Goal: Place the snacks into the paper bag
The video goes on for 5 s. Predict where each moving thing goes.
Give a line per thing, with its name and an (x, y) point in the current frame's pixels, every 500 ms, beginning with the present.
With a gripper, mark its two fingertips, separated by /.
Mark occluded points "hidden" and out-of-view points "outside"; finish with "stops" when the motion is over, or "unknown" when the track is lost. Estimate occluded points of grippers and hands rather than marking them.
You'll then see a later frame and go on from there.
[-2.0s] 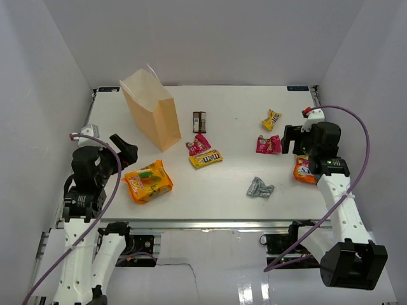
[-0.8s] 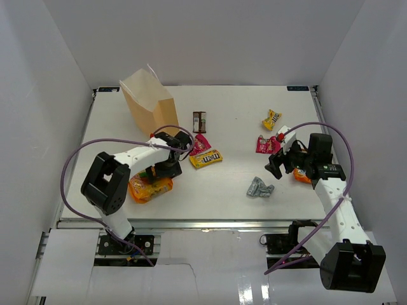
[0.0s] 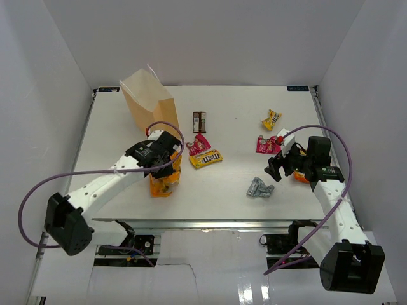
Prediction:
large orange snack bag: (165, 173) (191, 111) (137, 68) (142, 76) (156, 101) (160, 107) stops
silver snack packet: (260, 188) (260, 188) (260, 188) (260, 188) (260, 188) (260, 188) (257, 185) (224, 136) (166, 96) hidden hidden
robot's left gripper: (164, 173)/(166, 172) (184, 112)/(186, 111) (134, 69)/(136, 67) (137, 77)/(139, 75) (137, 83)/(151, 70) (131, 83)/(150, 73) (132, 138)/(149, 132) (142, 168)/(156, 160) (148, 183)/(160, 173) (152, 183)/(164, 172) (182, 179)/(200, 172)
robot's right gripper: (265, 169)/(278, 155) (265, 169)/(278, 155) (265, 168)/(278, 154) (265, 168)/(279, 153) (261, 175)/(273, 163) (258, 196)/(267, 181) (264, 188)/(266, 185) (226, 134)/(227, 130) (155, 91)/(157, 87) (151, 96)/(160, 80) (234, 125)/(242, 111)

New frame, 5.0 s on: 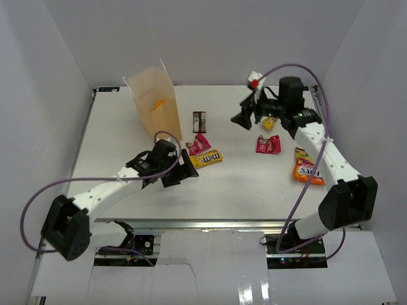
yellow M&M's packet: (206, 159) (206, 159) (207, 156) (208, 125) (163, 70) (162, 99) stops
red snack packet: (268, 145) (268, 145) (268, 145) (268, 145) (268, 145) (268, 145) (268, 145) (268, 145) (267, 148) (260, 149) (257, 148)
robot's left gripper: (180, 181)/(197, 174) (203, 154)/(217, 163) (207, 155)/(211, 158) (206, 136)/(210, 138) (158, 66)/(162, 66) (144, 80)/(164, 73) (144, 94)/(164, 90) (161, 132)/(174, 131) (201, 151)/(213, 149) (224, 159)/(237, 156) (237, 154)/(247, 155)
robot's right gripper: (230, 119)/(238, 104) (255, 174)/(263, 160) (257, 173)/(265, 159) (258, 173)/(265, 159) (258, 174)/(265, 160) (263, 162)/(275, 155) (271, 137)/(289, 138) (269, 145)/(282, 146) (276, 149)/(276, 149) (269, 146)/(269, 146) (265, 144)/(265, 144)

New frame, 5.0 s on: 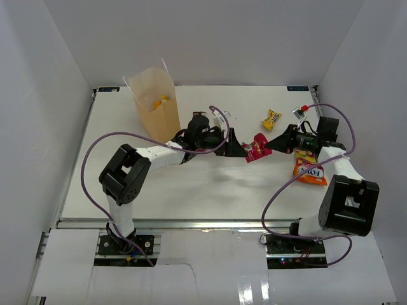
red snack packet: (256, 148) (253, 149) (241, 138) (200, 103) (144, 75) (146, 110) hidden hidden hidden hidden hidden
orange Fox's candy bag: (310, 167) (310, 167) (310, 167) (310, 167) (310, 167) (310, 167) (309, 166) (305, 161) (283, 158) (264, 158) (243, 148)
robot's left gripper: (237, 153)/(247, 155) (244, 154)/(249, 155) (241, 153)/(242, 153) (187, 96)/(190, 96) (142, 79)/(144, 78) (136, 82)/(155, 74) (138, 98)/(155, 94) (184, 129)/(195, 128) (215, 153)/(227, 151) (236, 158)/(249, 158) (244, 159)/(248, 159)
robot's right gripper: (265, 144)/(265, 144) (260, 145)/(260, 145) (258, 146)/(260, 144) (264, 142)/(274, 136) (272, 141)/(289, 134) (299, 151)/(322, 151) (306, 167)/(327, 171) (305, 164)/(308, 164) (283, 159)/(285, 159) (265, 159)/(266, 158) (256, 159)/(257, 157)

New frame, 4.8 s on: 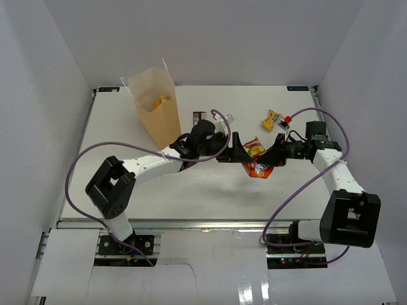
orange Fox's candy bag: (256, 158) (229, 137) (197, 113) (154, 80) (148, 99) (146, 105) stops
small yellow M&M's packet: (272, 119) (272, 119) (272, 119) (272, 119) (272, 119) (272, 119) (270, 119) (261, 135) (250, 152) (240, 163) (238, 165)
robot's left gripper: (240, 159)/(252, 160) (241, 159)/(244, 159) (183, 109)/(187, 109) (142, 84)/(146, 82) (132, 81)/(152, 75) (145, 109)/(162, 109) (161, 142)/(173, 137) (201, 159)/(213, 155) (226, 163)/(240, 160) (232, 165)/(244, 163) (230, 163)/(242, 161)
robot's right gripper: (257, 160)/(258, 158) (255, 159)/(258, 154) (256, 155)/(261, 146) (257, 155)/(263, 147) (264, 140)/(277, 136) (269, 115)/(284, 121) (268, 123)/(271, 125) (262, 140)/(263, 140) (246, 162)/(247, 162) (239, 169)/(239, 168) (238, 169)/(238, 168)

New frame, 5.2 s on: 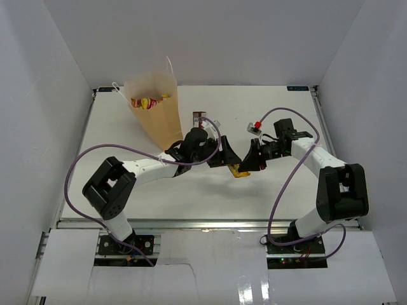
small yellow M&M's packet: (237, 165) (223, 151) (190, 113) (155, 90) (148, 100) stops
small red snack packet: hidden hidden (198, 145) (198, 145) (198, 145) (198, 145) (197, 143) (196, 157) (195, 168) (193, 171) (191, 170)
robot's left gripper: (230, 163)/(241, 161) (234, 161)/(238, 160) (204, 131)/(208, 131) (142, 75)/(147, 74) (137, 85)/(158, 79) (130, 151)/(147, 145) (152, 184)/(162, 172) (168, 183)/(175, 170) (177, 172)/(183, 163) (188, 176)/(192, 172) (189, 173)/(191, 171)
robot's right gripper: (238, 169)/(238, 168) (237, 170)/(238, 167) (242, 164)/(247, 150) (240, 152)/(249, 137) (202, 136)/(217, 126) (195, 148)/(212, 142) (195, 145)/(203, 142) (206, 159)/(207, 159) (197, 173)/(197, 172) (193, 176)/(193, 175) (193, 178)/(194, 171)

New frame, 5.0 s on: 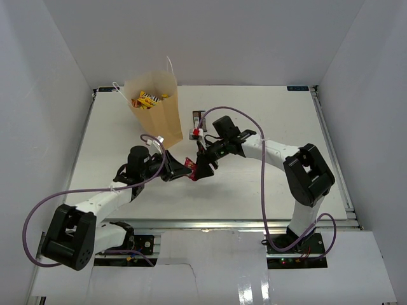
small red snack packet: (191, 170) (179, 126) (162, 85) hidden hidden hidden hidden hidden hidden hidden hidden
brown chocolate bar: (200, 122) (200, 122) (200, 122) (200, 122) (199, 123) (205, 129) (214, 158) (215, 164) (210, 164) (165, 102) (155, 90)
robot's left gripper: (189, 172)/(191, 170) (175, 128)/(178, 128) (153, 87)/(157, 86) (145, 84)/(163, 79) (141, 143)/(158, 142) (164, 153)/(174, 147) (192, 169)/(203, 159) (206, 162)/(211, 158) (205, 161)/(206, 160) (160, 98)/(162, 97) (147, 84)/(150, 81)
robot's right gripper: (194, 178)/(194, 170) (211, 154)/(214, 144) (208, 133)/(215, 124) (199, 117)/(212, 113) (195, 124)/(203, 121) (206, 131)/(207, 131) (217, 163)/(217, 162) (215, 165)/(215, 165) (214, 171)/(216, 161) (226, 159)/(231, 147) (230, 157)/(236, 145)

